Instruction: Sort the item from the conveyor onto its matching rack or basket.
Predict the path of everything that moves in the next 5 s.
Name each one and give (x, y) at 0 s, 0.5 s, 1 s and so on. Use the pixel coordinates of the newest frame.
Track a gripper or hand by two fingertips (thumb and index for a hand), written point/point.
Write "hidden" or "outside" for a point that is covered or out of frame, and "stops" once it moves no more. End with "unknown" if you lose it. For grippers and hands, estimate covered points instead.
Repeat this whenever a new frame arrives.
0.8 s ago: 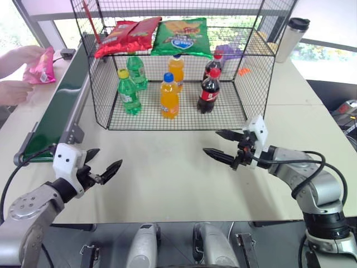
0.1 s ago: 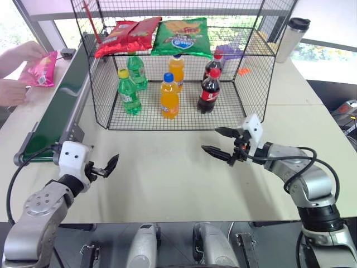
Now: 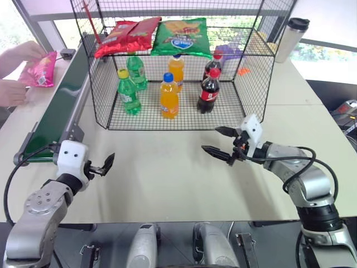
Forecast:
pink chip bag: (39, 70) (40, 72) (59, 64) (78, 57) (72, 69) (60, 88) (51, 108) (46, 116) (45, 114) (44, 112) (27, 77)
left gripper: (87, 147)/(114, 153) (100, 144)/(123, 152) (101, 144)/(124, 153) (102, 145)/(125, 153) (42, 136)/(69, 144) (12, 126)/(35, 139) (23, 121)/(40, 136) (28, 118)/(42, 131) (33, 117)/(43, 126) (38, 118)/(43, 121) outside
right gripper: (215, 128)/(201, 146) (214, 127)/(200, 145) (213, 126)/(199, 144) (212, 125)/(198, 142) (199, 111)/(188, 129) (175, 105)/(166, 128) (168, 106)/(159, 132) (172, 105)/(162, 131) (174, 105)/(163, 130) (176, 106)/(165, 131) (180, 100)/(167, 123)
hand on the left: (29, 87)/(26, 92) (29, 88)/(27, 94) (25, 75)/(24, 82) (21, 63)/(20, 69) outside outside outside outside outside outside outside
hand on the right: (41, 58)/(47, 55) (41, 59)/(46, 56) (50, 42)/(55, 38) (58, 26)/(64, 20) outside outside outside outside outside outside outside

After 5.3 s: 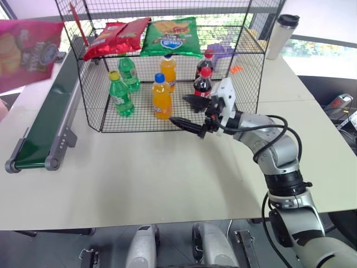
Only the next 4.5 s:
pink chip bag: (18, 56) (53, 45) (137, 50) (152, 61) (182, 54) (273, 24) (230, 31) (235, 24) (220, 29) (215, 36)
left gripper: outside outside (83, 37)/(83, 39) (99, 51)/(104, 57) (96, 52)/(107, 72) (123, 80)/(138, 92) (135, 92)/(151, 103) (134, 94)/(151, 105) (136, 95)/(152, 106) (135, 97)/(151, 108)
right gripper: (182, 97)/(169, 118) (189, 83)/(178, 101) (196, 68)/(187, 85) (182, 71)/(175, 77) (202, 64)/(197, 68) (274, 30)/(271, 26) (239, 38)/(237, 33) (242, 28)/(241, 23) (226, 37)/(227, 31) (221, 47)/(234, 27)

